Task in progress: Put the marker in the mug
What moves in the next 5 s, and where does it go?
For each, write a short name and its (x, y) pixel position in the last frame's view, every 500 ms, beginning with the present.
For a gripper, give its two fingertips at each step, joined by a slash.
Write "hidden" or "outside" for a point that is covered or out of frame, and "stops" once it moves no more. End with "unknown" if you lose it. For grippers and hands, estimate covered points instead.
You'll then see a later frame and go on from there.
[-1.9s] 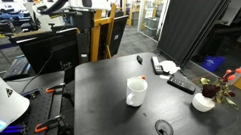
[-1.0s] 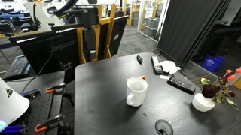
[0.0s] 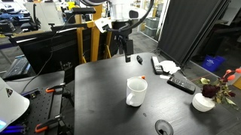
gripper: (129, 61)/(122, 54) (133, 71)/(125, 63) (136, 71)/(127, 64) (134, 73)/(127, 66) (133, 78)/(127, 70) (133, 81)/(127, 73) (135, 81)/(129, 73) (137, 79)/(132, 71) (139, 78)/(134, 71) (140, 81)/(135, 73) (139, 81)/(136, 77)

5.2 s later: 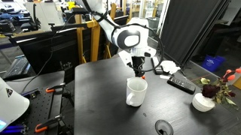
white marker with orange-red cap: (136, 79) (134, 76) (130, 64) (128, 50) (132, 50) (138, 49) (148, 47) (155, 45) (154, 41) (152, 46) (149, 57)
gripper: (139, 80)/(137, 78) (136, 78)/(135, 76) (133, 65)/(132, 63) (131, 51)/(129, 50) (130, 53)/(129, 52) (141, 49)/(140, 49) (151, 48)/(150, 48) (156, 45)/(157, 45) (154, 41)/(157, 41) (151, 48)/(155, 47) (148, 59)/(152, 58)

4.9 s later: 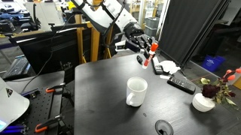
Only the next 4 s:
white marker with orange-red cap: (150, 55) (146, 61) (144, 65) (141, 74) (137, 84) (134, 93) stops
gripper: (149, 57)/(153, 56) (145, 62)/(149, 62) (143, 66)/(147, 66) (141, 73)/(145, 72) (141, 79)/(145, 79) (135, 78)/(149, 77) (137, 64)/(155, 62) (142, 39)/(159, 42) (147, 29)/(156, 35)

